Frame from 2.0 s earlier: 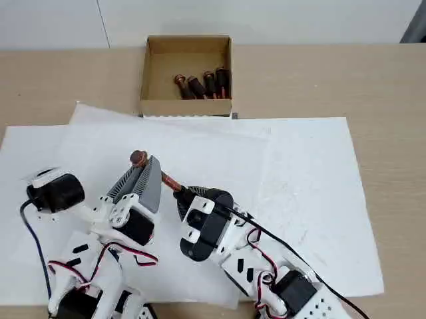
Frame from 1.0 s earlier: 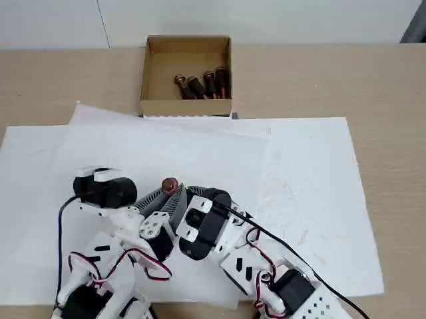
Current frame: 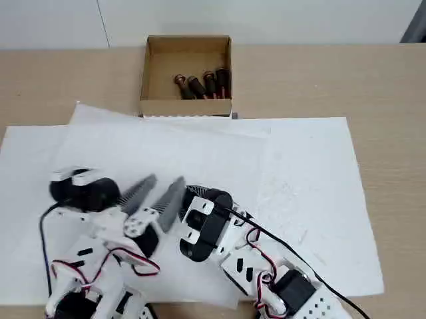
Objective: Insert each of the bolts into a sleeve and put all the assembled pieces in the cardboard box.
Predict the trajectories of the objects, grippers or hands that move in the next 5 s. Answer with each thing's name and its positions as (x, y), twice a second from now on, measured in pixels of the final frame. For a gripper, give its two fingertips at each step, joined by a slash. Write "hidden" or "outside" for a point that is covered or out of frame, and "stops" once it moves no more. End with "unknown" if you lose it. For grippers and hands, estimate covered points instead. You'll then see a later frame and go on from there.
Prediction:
copper bolt: hidden hidden (236, 192) hidden hidden hidden hidden hidden (202, 86) stops
black sleeve: (188, 199) (213, 194) (232, 189) hidden hidden hidden hidden hidden (201, 83) stops
copper bolt with black sleeve: (185, 90) (185, 90) (185, 90) (185, 90) (185, 90) (185, 90) (183, 91) (177, 93) (174, 94) stops
copper bolt with black sleeve: (198, 88) (198, 88) (198, 88) (198, 88) (198, 88) (198, 88) (195, 90) (191, 92) stops
left gripper: (154, 175)/(182, 177) (143, 182)/(160, 184) (134, 189)/(142, 190) (136, 193)/(143, 193) stops
right gripper: (178, 200)/(188, 187) (203, 194)/(216, 184) (221, 185)/(237, 177) (212, 154)/(228, 147) (201, 101)/(216, 95) (196, 77)/(209, 72) (192, 80)/(210, 69) (194, 78)/(217, 64) (201, 66)/(223, 55) (216, 65)/(238, 54) (270, 82)/(291, 74)

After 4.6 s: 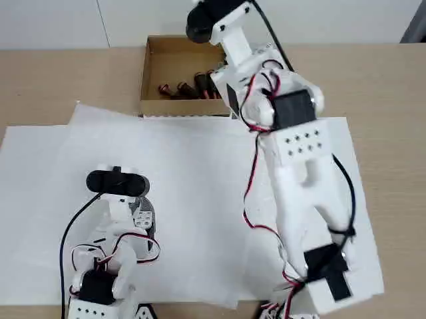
right gripper: (220, 66)/(242, 56) (282, 86)/(304, 78) (307, 138)/(326, 132) (292, 183)/(306, 179) (278, 210)/(289, 206) (273, 216)/(284, 213) stops

